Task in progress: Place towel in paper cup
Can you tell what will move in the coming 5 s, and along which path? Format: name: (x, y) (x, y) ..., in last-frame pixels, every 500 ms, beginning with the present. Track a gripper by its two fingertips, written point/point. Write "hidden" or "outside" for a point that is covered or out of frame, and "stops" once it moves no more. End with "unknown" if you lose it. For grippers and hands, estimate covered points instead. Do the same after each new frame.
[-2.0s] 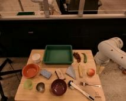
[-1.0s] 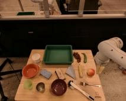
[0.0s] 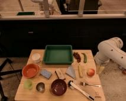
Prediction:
robot's right gripper: (97, 74)/(94, 59) (96, 75)/(92, 60) (91, 77)/(87, 63) (89, 78)/(86, 64) (88, 78)/(86, 63) (78, 77)/(78, 62) (74, 76)/(75, 63) (70, 77)/(70, 65) (69, 78)/(70, 66) (69, 78)/(71, 67) (68, 77)/(70, 66)

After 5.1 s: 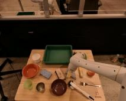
grey folded towel: (71, 72) (71, 72) (72, 72) (72, 71) (71, 69) (67, 66) (57, 62) (54, 61) (52, 59) (46, 57) (37, 55)
robot's right gripper: (67, 77)/(70, 66) (66, 76)/(69, 66) (66, 73)/(67, 68) (66, 71)/(66, 70) (67, 69)/(67, 69) (63, 68)/(63, 67) (55, 65)/(54, 64) (52, 65)/(52, 64) (52, 64)/(51, 63) (46, 61)/(46, 60) (39, 60)/(38, 59)

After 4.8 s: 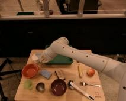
grey folded towel: (41, 56) (33, 54) (32, 54) (30, 54) (27, 55) (28, 54) (29, 54) (30, 54) (32, 54) (33, 55) (33, 55)
robot's right gripper: (42, 61)/(41, 60) (35, 58)/(34, 58) (35, 58)/(34, 57) (31, 58)/(31, 57) (29, 59)/(29, 58) (30, 59)/(29, 58) (31, 57)/(30, 57) (32, 57)/(31, 56) (33, 57)/(32, 56) (34, 57)/(33, 56) (35, 58)/(33, 56)

